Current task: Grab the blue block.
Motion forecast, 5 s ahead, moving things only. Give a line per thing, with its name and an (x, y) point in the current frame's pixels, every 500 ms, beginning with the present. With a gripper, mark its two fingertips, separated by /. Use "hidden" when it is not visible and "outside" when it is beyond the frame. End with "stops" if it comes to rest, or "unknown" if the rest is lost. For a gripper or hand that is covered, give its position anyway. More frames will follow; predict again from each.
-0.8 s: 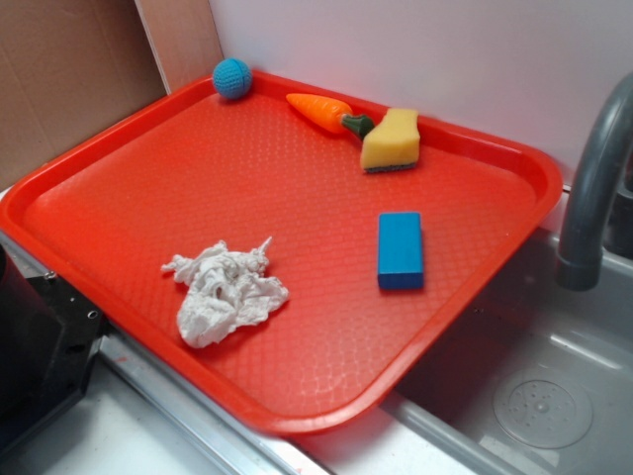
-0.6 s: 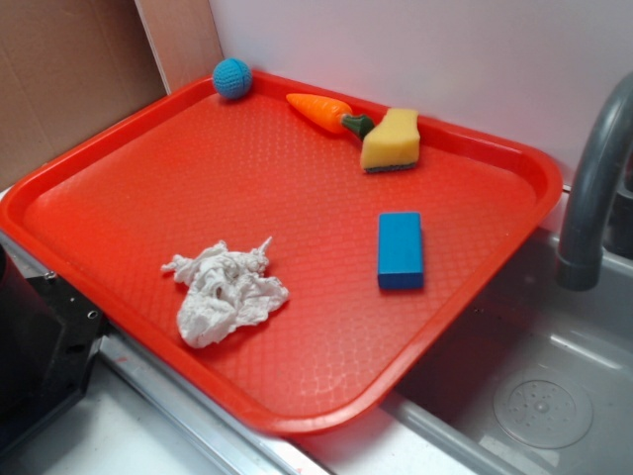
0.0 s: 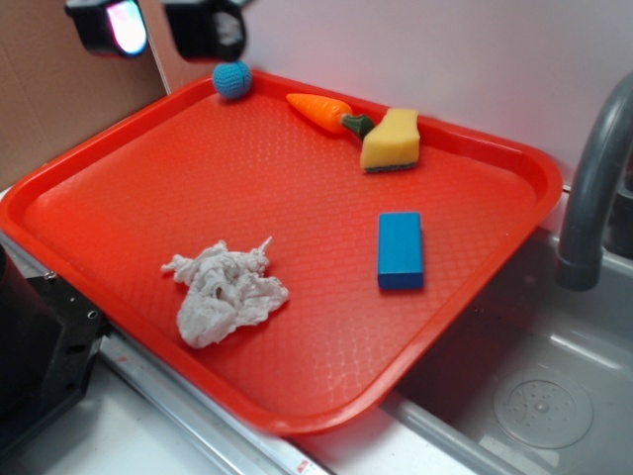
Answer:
blue rectangular block: (401, 250) (401, 250) (401, 250) (401, 250) (421, 249) (417, 236) (404, 223) (404, 223) (415, 221) (414, 221) (408, 223)
robot's right gripper: (139, 61)/(217, 61) (170, 82)/(258, 79) (262, 136)/(350, 139) (328, 210)/(416, 209) (347, 258)/(432, 257) (330, 209)/(412, 217) (299, 146)/(390, 145) (339, 185)/(421, 192) (365, 209)/(434, 215) (371, 206)/(424, 214) (339, 159)/(422, 169)

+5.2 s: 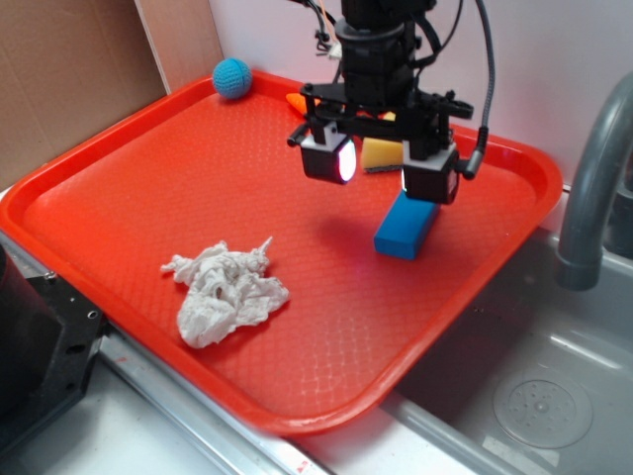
blue rectangular block: (408, 223) (399, 213) (394, 205) (368, 200) (372, 201) (374, 202) (374, 202) (374, 202) (374, 202) (374, 202) (366, 199)
robot's right gripper: (346, 178)/(426, 190) (367, 224)/(445, 238) (363, 222)/(426, 235) (272, 110)/(290, 117) (248, 14)/(273, 25) (317, 107)/(385, 135) (301, 211)/(367, 240) (346, 187)/(412, 213) (350, 174)/(417, 200) (347, 189)/(414, 216) (355, 204)/(398, 221)

